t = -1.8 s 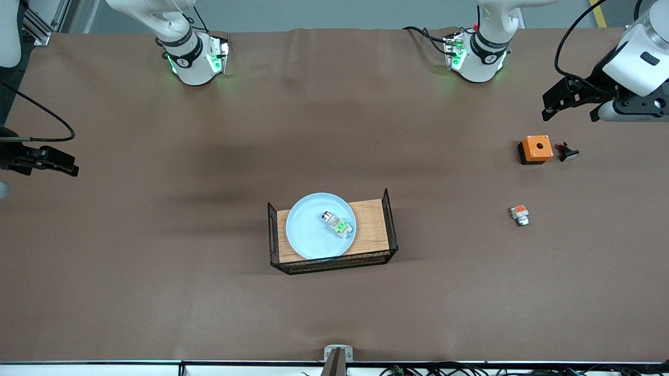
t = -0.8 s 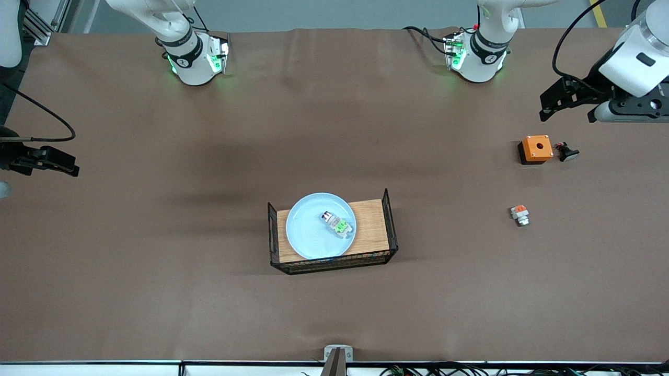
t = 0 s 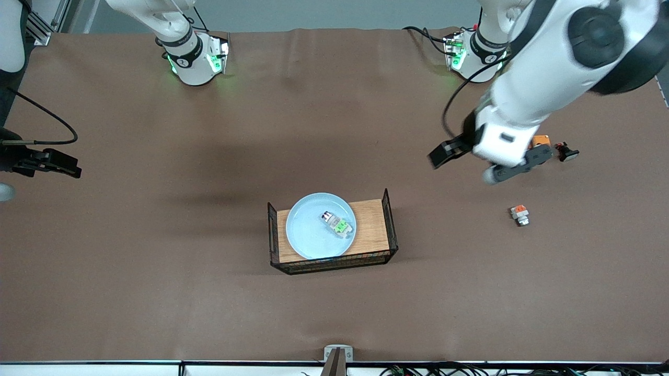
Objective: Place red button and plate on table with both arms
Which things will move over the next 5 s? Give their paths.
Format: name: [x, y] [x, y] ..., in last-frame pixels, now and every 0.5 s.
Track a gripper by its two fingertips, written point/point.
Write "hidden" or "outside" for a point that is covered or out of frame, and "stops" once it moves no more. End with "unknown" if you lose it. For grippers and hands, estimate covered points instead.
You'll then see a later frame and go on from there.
white and green push button: [337, 223] [337, 223] [337, 223] [337, 223] [337, 223] [337, 223] [337, 223] [337, 223] [342, 211] [403, 211] [467, 212]
robot's left gripper: [435, 164]/[468, 149] [358, 192]/[387, 174] [327, 211]/[353, 192] [327, 226]/[352, 207] [324, 234]/[348, 216] [324, 234]/[345, 219] [327, 236]/[346, 221] [330, 234]/[341, 226] [336, 223]/[348, 213] [406, 188]/[423, 181] [470, 210]/[486, 207]

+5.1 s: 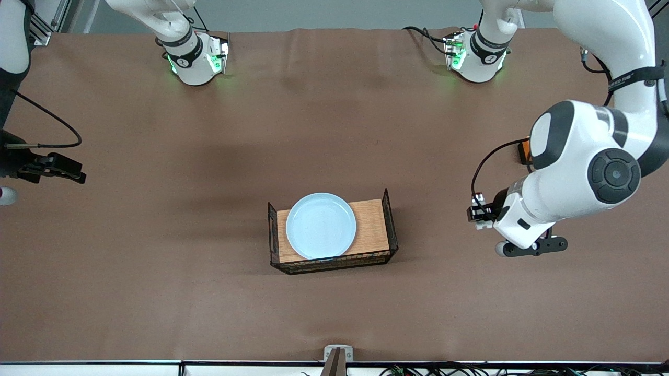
robot's left gripper: [472, 217]/[488, 215] [476, 219]/[490, 219] [474, 225]/[487, 225] [469, 226]/[480, 227] [469, 224]/[481, 225] [467, 223]/[492, 223] [499, 212]/[528, 212] [534, 194]/[570, 194] [552, 155]/[593, 155] [567, 140]/[610, 142] [573, 135]/[617, 137]
robot's right gripper: [40, 179]/[82, 179] [87, 178]/[122, 179] [152, 173]/[186, 183] [203, 176]/[238, 185] [227, 176]/[260, 187] [243, 179]/[275, 191] [272, 185]/[301, 198] [274, 184]/[305, 196] [273, 187]/[303, 199] [284, 187]/[313, 198] [288, 190]/[316, 200]

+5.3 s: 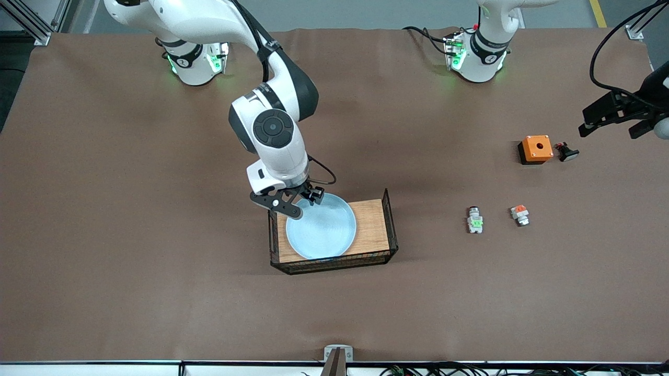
light blue plate: [321, 226] [321, 226] [323, 223] [333, 209] [332, 214] [332, 214] [331, 216] [324, 210] [317, 205] [304, 188] [289, 165]
robot's left gripper: [583, 134]/[629, 135] [574, 136]/[622, 139] [567, 137]/[614, 140] [565, 137]/[612, 140] [563, 136]/[610, 140] [560, 135]/[607, 139] [557, 134]/[604, 138] stops
robot's right gripper: [290, 193]/[312, 202] [293, 195]/[310, 202] [297, 198]/[306, 202] [301, 200]/[304, 201] [302, 201]/[303, 201] [303, 201]/[303, 202] [302, 202]/[302, 203] [296, 201]/[297, 201] [286, 190]/[287, 191] [276, 172]/[277, 172] [256, 151]/[257, 151]

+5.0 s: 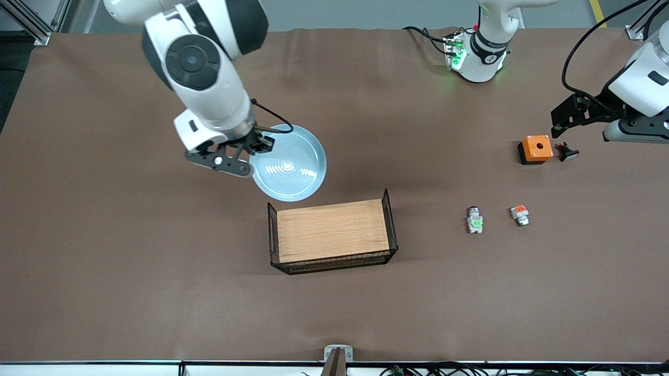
light blue plate: [287, 163] [227, 158] [167, 172] [155, 185] [149, 190] [148, 191] [155, 193] [165, 197] [150, 197] [149, 200] [150, 203]
robot's right gripper: [253, 150]/[254, 150] [186, 152]/[187, 152] [124, 173]/[125, 173] [114, 187]/[115, 187] [109, 197]/[110, 197] [112, 198]/[113, 198] [117, 199]/[118, 199] [133, 204]/[134, 204] [117, 206]/[118, 206] [118, 207]/[119, 207] [123, 214]/[124, 214]

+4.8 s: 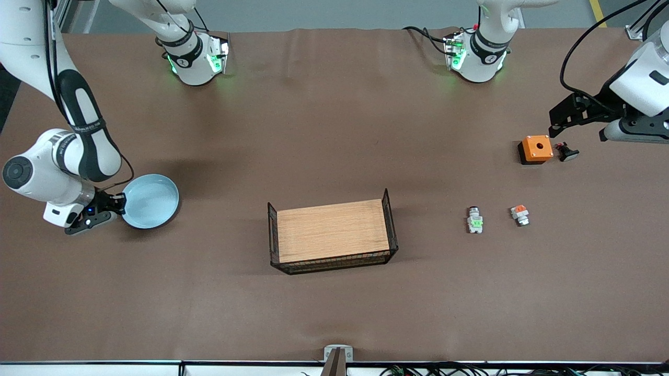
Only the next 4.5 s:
robot's right gripper: [121, 212]/[122, 211] [123, 215]/[126, 214] [114, 222]/[135, 213] [103, 225]/[134, 213] [78, 210]/[116, 194] [64, 175]/[105, 165] [56, 176]/[97, 168] [57, 141]/[96, 132] [43, 125]/[84, 117] [33, 137]/[77, 129]

